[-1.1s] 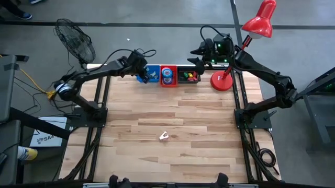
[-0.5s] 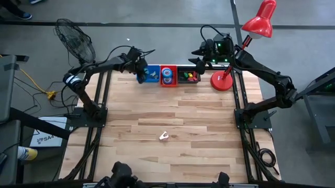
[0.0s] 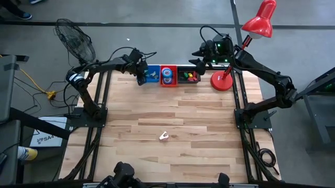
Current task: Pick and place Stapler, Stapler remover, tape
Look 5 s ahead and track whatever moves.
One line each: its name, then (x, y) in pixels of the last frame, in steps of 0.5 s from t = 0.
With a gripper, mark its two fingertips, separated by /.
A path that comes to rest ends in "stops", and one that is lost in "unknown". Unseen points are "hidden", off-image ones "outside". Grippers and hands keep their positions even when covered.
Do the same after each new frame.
robot's left gripper: (145, 73)/(146, 77) (144, 70)/(146, 77) (150, 78)/(151, 85) (156, 90)/(157, 98) (158, 99)/(160, 107) (160, 109)/(163, 117) (160, 124)/(162, 132) (161, 133)/(164, 140) (161, 133)/(163, 141) (163, 133)/(165, 141) (164, 134)/(164, 137)
robot's right gripper: (189, 61)/(192, 55) (191, 64)/(194, 58) (200, 69)/(203, 64) (197, 91)/(197, 86) (203, 99)/(203, 94) (209, 103)/(208, 98) stops

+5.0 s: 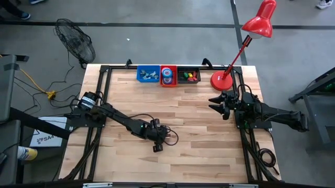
robot's left gripper: (164, 134)/(164, 137) (164, 129)/(164, 132) (161, 113)/(162, 115) (150, 93)/(151, 95) (143, 74)/(144, 76) (145, 72)/(145, 74) (146, 70)/(147, 74) (151, 69)/(152, 74) (154, 74)/(156, 81) (144, 89)/(146, 95) (139, 105)/(139, 111)

